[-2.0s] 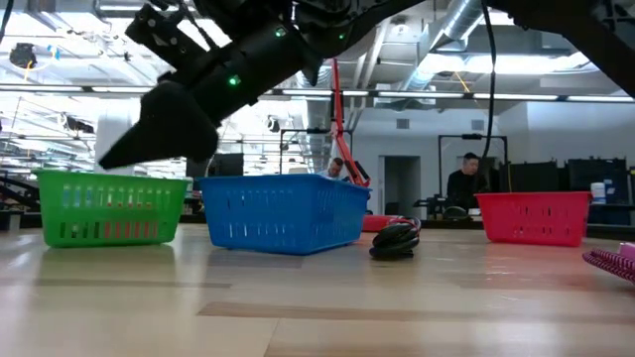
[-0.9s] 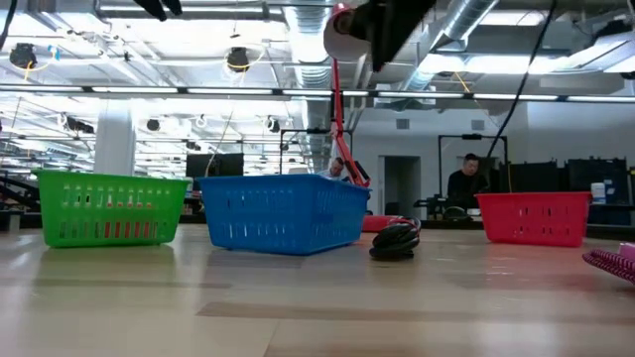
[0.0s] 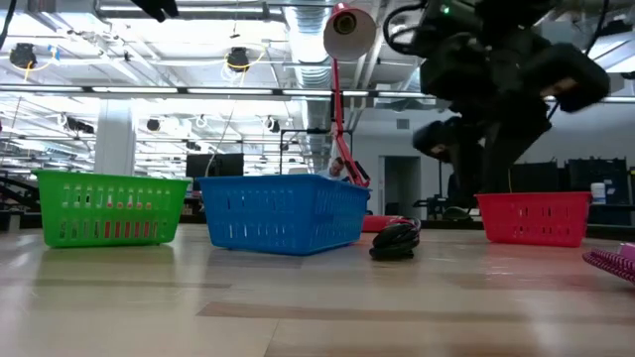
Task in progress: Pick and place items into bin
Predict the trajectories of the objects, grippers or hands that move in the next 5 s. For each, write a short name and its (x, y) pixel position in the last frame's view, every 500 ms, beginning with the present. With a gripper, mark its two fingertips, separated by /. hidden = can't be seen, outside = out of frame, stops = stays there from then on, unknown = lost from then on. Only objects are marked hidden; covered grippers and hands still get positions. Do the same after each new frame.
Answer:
black cable bundle with red strap: (395, 239) (395, 239) (376, 237) (372, 237) (373, 237) (380, 238) (391, 214) (389, 114) (306, 116) (293, 197) (293, 211)
robot's right gripper: (483, 183)/(462, 191) (411, 220)/(391, 215) (412, 216)/(371, 205) (420, 210)/(371, 198) (413, 257)/(367, 241) (401, 250)/(362, 236) (411, 244)/(399, 242) (396, 129)/(385, 130) (310, 130)/(303, 128) (284, 200)/(278, 196) (287, 227)/(278, 222)

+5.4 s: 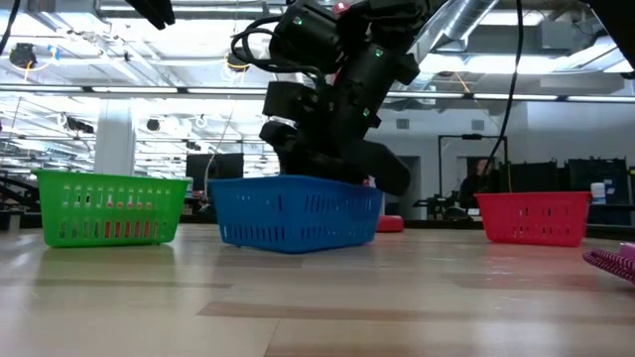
robot's right gripper: (293, 230)/(276, 220) (299, 195)/(277, 186) (414, 153)/(380, 161) (624, 102)/(539, 128) outside/(542, 141) outside outside outside outside outside outside

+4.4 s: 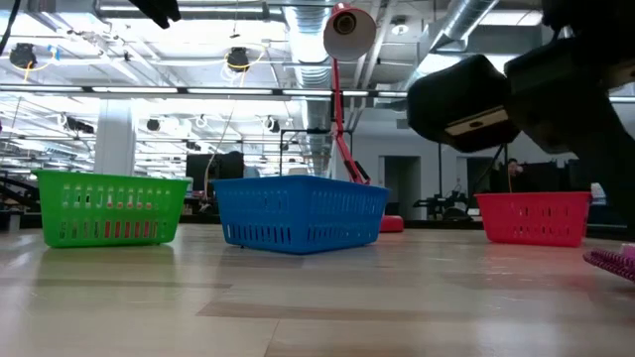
black cable bundle with red strap: (297, 228) (297, 228) (297, 228) (297, 228) (297, 228) (298, 228) (307, 228) (328, 227) (329, 227) (324, 226) (320, 226)
blue plastic basket: (300, 213) (300, 213) (300, 213) (300, 213) (300, 213) (301, 213) (310, 213) (331, 214) (332, 214) (328, 214) (324, 213)
pink braided cable bundle: (623, 265) (626, 266) (548, 213) (448, 148) (393, 148) (349, 165) (325, 182) (331, 202) (330, 207) (326, 208) (323, 208)
robot's right gripper: outside outside outside/(615, 301) (464, 191)/(458, 192) (345, 106)/(342, 106) (317, 138)/(315, 137) (321, 191)/(319, 190) (334, 219)/(329, 218) (333, 224)/(320, 219) (330, 220)/(314, 210) (299, 185)/(289, 178)

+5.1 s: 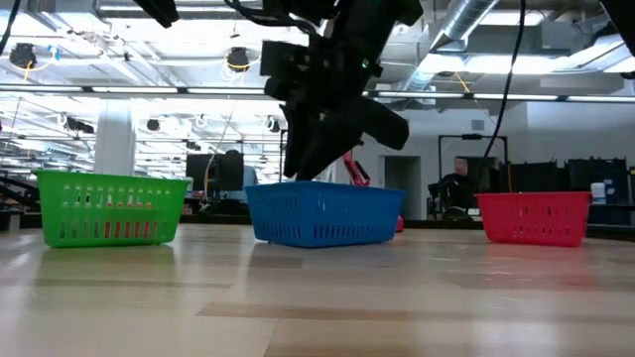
robot's left gripper: (169, 32)/(175, 27) (169, 32)/(175, 27) (169, 32)/(175, 27) (169, 32)/(175, 27) (169, 32)/(175, 27) (169, 32)/(175, 27) (186, 31)/(201, 22) (341, 4)/outside (549, 41)/(567, 56) outside outside
robot's right gripper: (298, 183)/(288, 176) (290, 181)/(280, 175) (277, 178)/(269, 174) (274, 192)/(266, 188) (299, 156)/(290, 153) (420, 85)/(409, 96) (561, 0)/(541, 21) outside outside outside outside

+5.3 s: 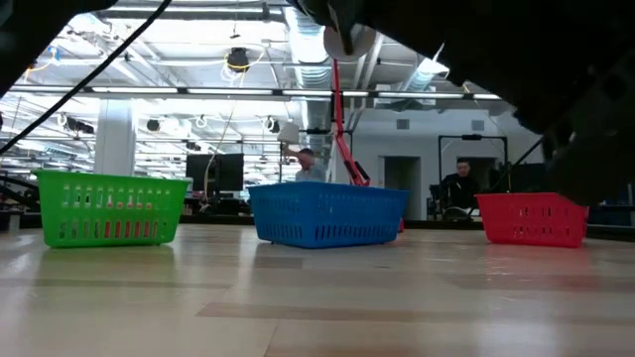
flat white and green box: hidden (615, 257) (605, 257) (595, 256) (585, 256) (589, 257) (591, 259) (592, 258) (589, 258) (584, 258) (582, 261)
robot's left gripper: outside outside (597, 170)/(607, 223) (586, 136)/(585, 185) (494, 211)/(474, 252) (589, 184)/(586, 231) (599, 175)/(599, 222) (575, 177)/(576, 225) (576, 184)/(579, 228) (560, 204)/(553, 249) (582, 206)/(571, 252)

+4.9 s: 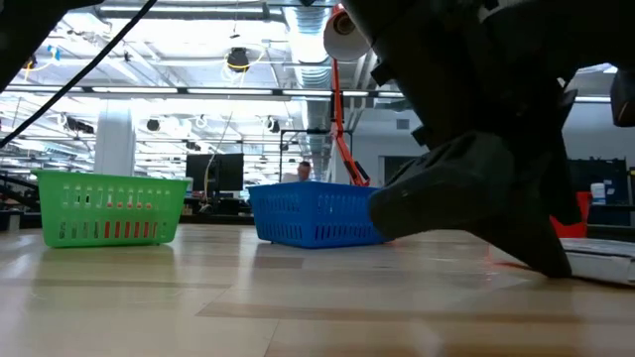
flat white and green box: (582, 260) (580, 264) (601, 199) (606, 219) (611, 239) (615, 259) stops
robot's left gripper: (577, 208)/(565, 254) (597, 189)/(595, 237) (554, 119)/(552, 160) (574, 113)/(573, 154) (585, 105)/(586, 147) (584, 105)/(585, 146) (506, 150)/(510, 184) (564, 176)/(566, 182) (625, 192)/(625, 192) (600, 218)/(600, 218) (593, 240)/(593, 240)

